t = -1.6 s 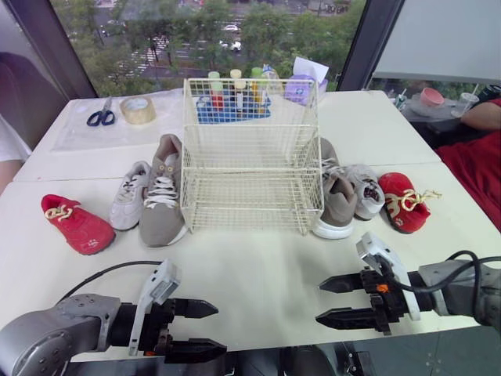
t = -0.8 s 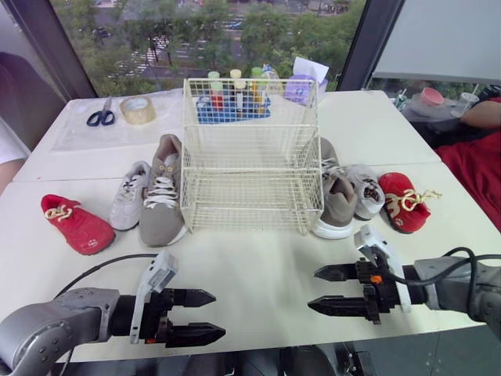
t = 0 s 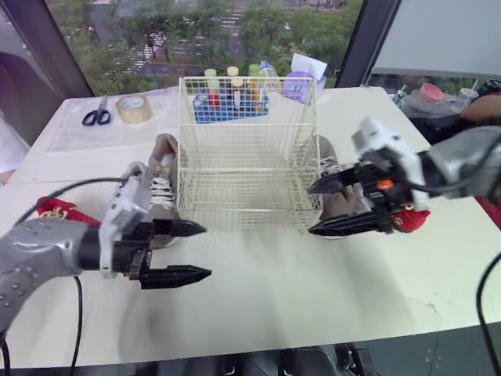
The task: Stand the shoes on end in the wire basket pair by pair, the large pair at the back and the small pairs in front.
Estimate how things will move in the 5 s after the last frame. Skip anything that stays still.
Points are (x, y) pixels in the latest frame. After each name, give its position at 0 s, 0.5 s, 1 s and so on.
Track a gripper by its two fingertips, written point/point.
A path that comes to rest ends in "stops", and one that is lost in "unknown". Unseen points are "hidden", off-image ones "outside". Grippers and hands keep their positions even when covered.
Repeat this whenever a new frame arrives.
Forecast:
cream wire basket: (248, 157) (246, 160) (245, 163) (244, 165) (248, 166) (248, 167) (245, 167) (244, 167) stops
large grey sneaker: (331, 190) (331, 190) (330, 191) (330, 192) (333, 193) (332, 193) (330, 194) (378, 116) (363, 57) (286, 47) (262, 43)
left gripper: (207, 230)/(212, 273) (214, 223)/(220, 267) (220, 217)/(227, 261) (224, 212)/(233, 255) (225, 220)/(234, 260) (228, 265)/(245, 298) (230, 263)/(246, 296) (228, 215)/(233, 240) (214, 124)/(211, 138) (189, 21)/(186, 25) (184, 0)/(192, 8)
right gripper: (306, 191)/(308, 230) (301, 201)/(301, 229) (296, 211)/(295, 229) (291, 210)/(289, 224) (297, 178)/(294, 203) (343, 181)/(326, 192) (339, 198)/(328, 198) (400, 130)/(390, 132) (402, 67)/(391, 78) (341, 43)/(331, 61) (318, 48)/(309, 67)

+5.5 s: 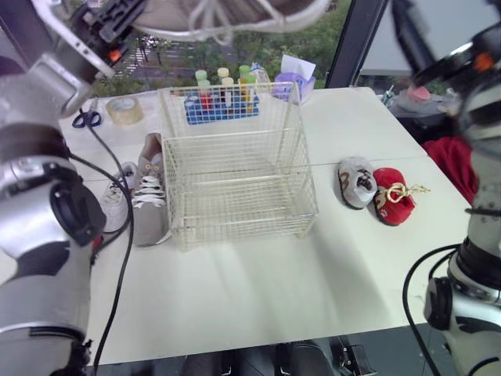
large grey sneaker: (223, 3) (162, 4) (220, 18) (260, 31) (282, 29) (288, 36) (278, 73) (279, 92) (274, 104) (280, 104) (286, 104)
small white shoe: (117, 197) (123, 196) (123, 196) (122, 196) (118, 196) (116, 197) (119, 196) (118, 196) (116, 197) (122, 195) (127, 193)
small red shoe: (393, 197) (398, 199) (398, 199) (397, 199) (394, 197) (392, 196) (396, 197) (395, 196) (393, 195) (398, 197) (404, 200)
left gripper: (153, 0)/(149, 0) (140, 8)/(138, 7) (181, 37)/(186, 31) (199, 72)/(210, 66) (199, 121)/(219, 128) (195, 173)/(222, 196) (194, 179)/(221, 201) (181, 172)/(208, 189) (148, 131)/(171, 137) (155, 129)/(160, 136) (161, 152)/(166, 159)
right gripper: (407, 0)/(394, 0) (346, 12)/(332, 12) (312, 4)/(290, 0) (323, 2)/(299, 0) (329, 2)/(318, 0) (326, 20)/(315, 28) (291, 58)/(276, 85) (305, 48)/(294, 83) (331, 46)/(321, 84) (308, 143)/(319, 192) (320, 153)/(319, 202)

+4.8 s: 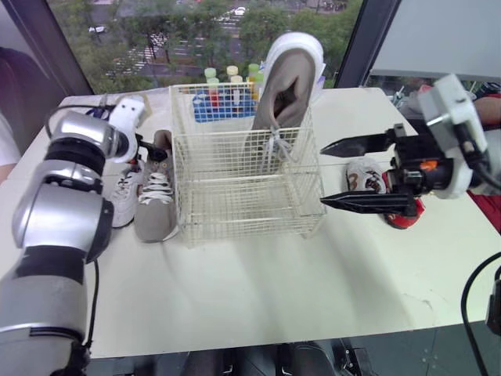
cream wire basket: (246, 163) (250, 163) (250, 161) (255, 162) (259, 162) (260, 162) (259, 163) (258, 163) (258, 164) (253, 163) (250, 163)
large grey sneaker: (284, 103) (290, 104) (289, 102) (293, 103) (297, 105) (299, 105) (298, 105) (297, 105) (296, 106) (292, 105) (288, 104)
large grey sneaker: (158, 189) (162, 188) (111, 70) (161, 69) (210, 67) (223, 95) (222, 102) (221, 104) (221, 104) (216, 104) (212, 104)
small white shoe: (366, 183) (369, 185) (366, 184) (370, 187) (373, 189) (374, 190) (373, 189) (372, 189) (372, 188) (365, 185) (419, 59)
small white shoe: (125, 193) (130, 192) (128, 192) (132, 190) (136, 189) (138, 189) (137, 189) (138, 190) (139, 190) (134, 192) (132, 193)
left gripper: (160, 150)/(167, 157) (162, 155)/(164, 162) (78, 20)/(85, 31) (131, 27)/(135, 30) (183, 34)/(186, 28) (191, 85)/(210, 88) (167, 120)/(192, 128) (206, 173)/(227, 188) (241, 208)/(258, 228) (238, 198)/(254, 218) (196, 71)/(210, 82)
right gripper: (319, 152)/(319, 200) (322, 154)/(319, 206) (323, 139)/(317, 183) (328, 131)/(319, 173) (332, 122)/(321, 162) (329, 124)/(318, 162) (362, 122)/(338, 141) (378, 160)/(354, 166) (380, 194)/(362, 193) (377, 191)/(369, 190) (449, 57)/(437, 60)

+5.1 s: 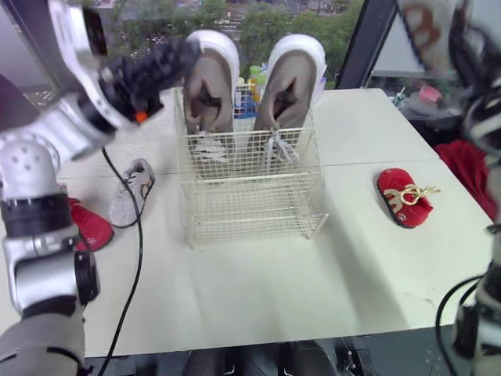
small white shoe: (433, 27) (343, 23) (281, 31) (220, 7) (212, 0) (222, 3) (240, 9) (258, 16) (305, 127) (293, 161) (290, 160)
left gripper: (186, 39)/(200, 49) (194, 7)/(204, 8) (211, 0)/(215, 1) (165, 0)/(170, 0) (164, 0)/(168, 0) (179, 23)/(185, 24) (195, 81)/(206, 84) (211, 139)/(227, 144) (195, 186)/(218, 208) (194, 184)/(218, 207) (160, 182)/(185, 199)
right gripper: (467, 23)/(454, 27) (368, 4)/(356, 16) (321, 28)/(310, 45) (370, 7)/(349, 11) (346, 0)/(344, 0) (322, 0)/(333, 0) (335, 0)/(335, 0) (348, 0)/(337, 0) (327, 86)/(323, 106) (307, 121)/(304, 149) (332, 82)/(334, 128)

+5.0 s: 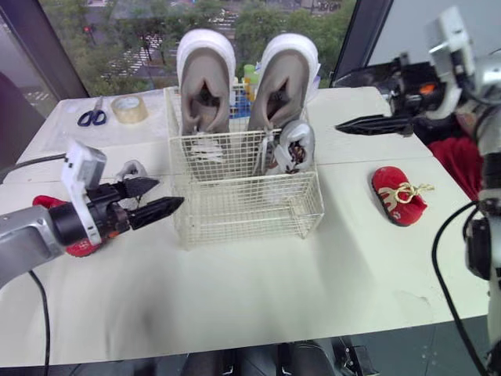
cream wire basket: (243, 164) (246, 163) (249, 163) (251, 163) (256, 162) stops
large grey sneaker: (280, 104) (284, 102) (288, 101) (291, 102) (297, 101) stops
large grey sneaker: (207, 104) (210, 103) (213, 102) (216, 101) (221, 99) (220, 101) (229, 102) stops
small white shoe: (290, 160) (294, 159) (297, 158) (300, 159) (305, 160) stops
small white shoe: (125, 195) (127, 194) (129, 193) (132, 193) (117, 90) (167, 98) (208, 141) (209, 158) (207, 157) (213, 161) (211, 162)
small red shoe: (398, 196) (402, 197) (405, 198) (406, 199) (412, 202) (406, 201) (413, 204) stops
left gripper: (160, 182)/(185, 199) (156, 166)/(171, 176) (152, 161)/(160, 168) (147, 173)/(153, 182) (109, 67)/(117, 61) (153, 78)/(177, 69) (200, 124)/(223, 115) (205, 155)/(238, 149) (188, 154)/(225, 175) (186, 186)/(200, 210) (223, 215)/(239, 247)
right gripper: (332, 82)/(334, 128) (330, 124)/(339, 171) (329, 150)/(340, 199) (329, 154)/(336, 202) (329, 149)/(334, 191) (326, 148)/(328, 181) (338, 158)/(337, 190) (337, 160)/(333, 190) (336, 167)/(333, 193) (375, 166)/(362, 183) (395, 182)/(377, 193)

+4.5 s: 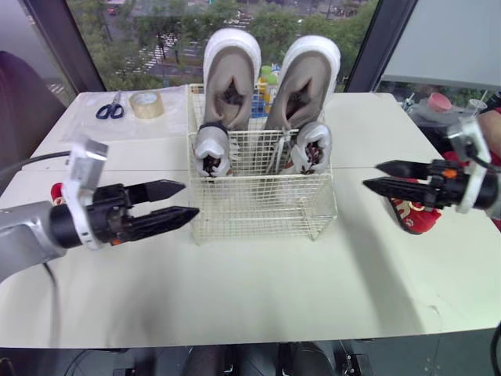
cream wire basket: (261, 161) (259, 162) (257, 163) (254, 164) (251, 164) stops
large grey sneaker: (301, 103) (298, 104) (295, 105) (291, 105) (287, 104) (286, 104) (286, 104) (286, 104) (288, 105) (286, 104) (284, 104)
large grey sneaker: (229, 102) (227, 103) (225, 104) (221, 105) (216, 104) (215, 104) (215, 104) (217, 104) (218, 104) (215, 104) (213, 104)
small white shoe: (307, 159) (304, 159) (302, 160) (299, 160) (295, 160) stops
small white shoe: (213, 161) (211, 162) (210, 164) (207, 165) (203, 165) stops
small red shoe: (413, 204) (411, 203) (409, 202) (420, 177) (441, 136) (384, 95) (308, 54) (274, 33) hidden (270, 27) (267, 32)
left gripper: (186, 186)/(200, 210) (223, 215)/(239, 247) (259, 245)/(278, 284) (248, 224)/(264, 258) (206, 168)/(215, 192) (204, 100)/(210, 116) (212, 28)/(217, 39) (211, 0)/(221, 2) (155, 0)/(160, 0) (213, 17)/(228, 8) (213, 31)/(229, 23)
right gripper: (375, 166)/(362, 183) (395, 182)/(377, 193) (415, 199)/(392, 203) (431, 185)/(409, 188) (444, 152)/(427, 157) (398, 105)/(384, 125) (337, 55)/(325, 93) (321, 16)/(288, 87) (344, 0)/(359, 0) (337, 0)/(360, 0) (325, 0)/(337, 0)

